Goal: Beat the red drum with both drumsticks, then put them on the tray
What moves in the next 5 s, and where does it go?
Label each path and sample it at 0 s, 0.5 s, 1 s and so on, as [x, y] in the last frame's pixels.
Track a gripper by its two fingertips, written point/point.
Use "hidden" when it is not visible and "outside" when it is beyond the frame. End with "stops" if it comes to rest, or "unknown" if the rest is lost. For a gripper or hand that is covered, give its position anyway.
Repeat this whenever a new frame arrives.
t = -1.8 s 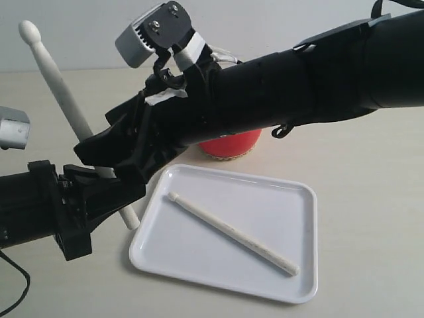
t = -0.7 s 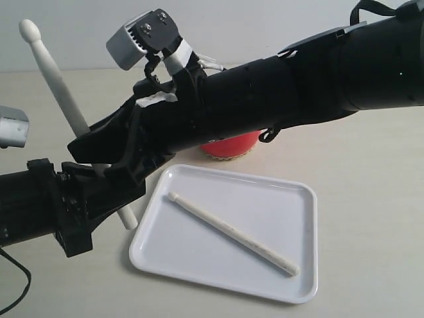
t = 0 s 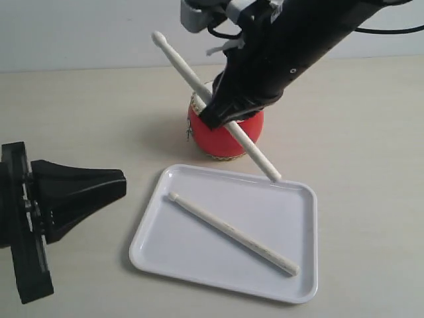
white wooden drumstick: [217, 107] [238, 183] [244, 193] [249, 203] [243, 213] [234, 219] stops
robot's left gripper: [126, 177]/[130, 183] [73, 154]/[74, 155] [64, 146]/[65, 147] [64, 146]/[64, 146] [63, 145]/[64, 146] [66, 148]/[67, 148] [53, 143]/[54, 143] outside outside outside outside
robot's right gripper: [208, 120]/[216, 113] [227, 189]/[234, 183] [243, 209]/[249, 202] [244, 211]/[250, 204] [239, 211]/[249, 200] [257, 165]/[257, 164] [347, 152]/[347, 152] [380, 168]/[380, 168] [377, 180]/[377, 180] outside outside

